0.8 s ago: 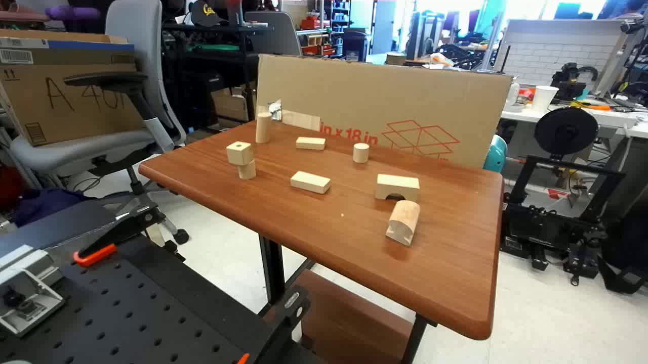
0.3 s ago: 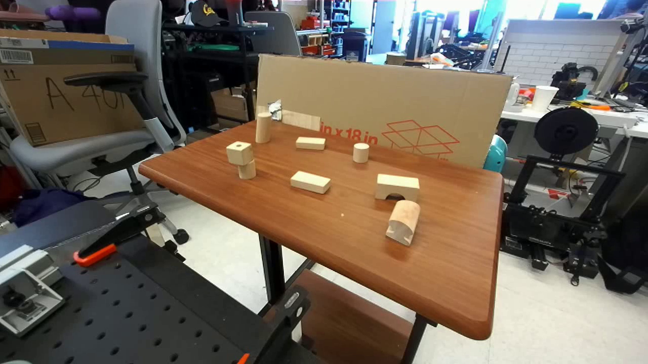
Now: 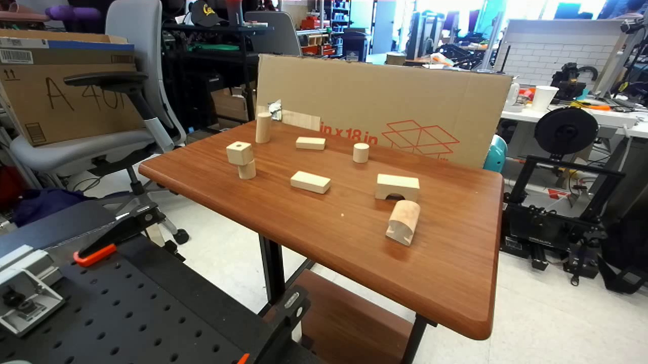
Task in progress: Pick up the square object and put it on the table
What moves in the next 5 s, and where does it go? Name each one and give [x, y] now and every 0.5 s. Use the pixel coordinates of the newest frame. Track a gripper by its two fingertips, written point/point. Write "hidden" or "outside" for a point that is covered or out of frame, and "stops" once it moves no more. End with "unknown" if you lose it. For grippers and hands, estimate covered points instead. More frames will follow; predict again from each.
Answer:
gripper: outside outside outside [197, 25]/[151, 29] [224, 69]/[180, 69] [242, 103]/[198, 102] [249, 123]/[205, 121] [251, 138]/[207, 135] [251, 148]/[207, 145] [244, 155]/[214, 153] [238, 156]/[221, 155]

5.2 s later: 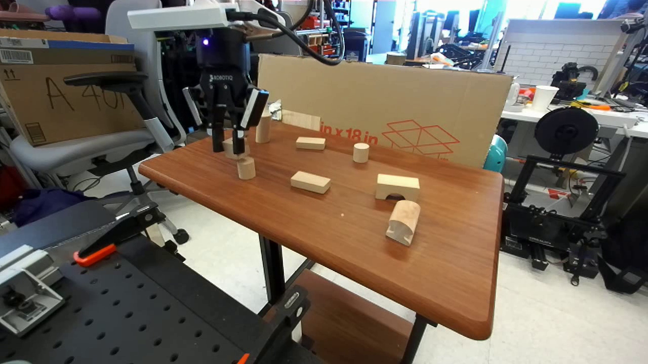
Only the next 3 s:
wooden cube with hole: [236, 148] [237, 116] [253, 118] [278, 139] [285, 151] stops
gripper: [238, 152]/[221, 151] [240, 119]/[222, 116] [259, 122]/[241, 119] [284, 143]/[267, 141] [293, 158]/[273, 156] [303, 133]/[261, 129] [302, 98]/[258, 94]

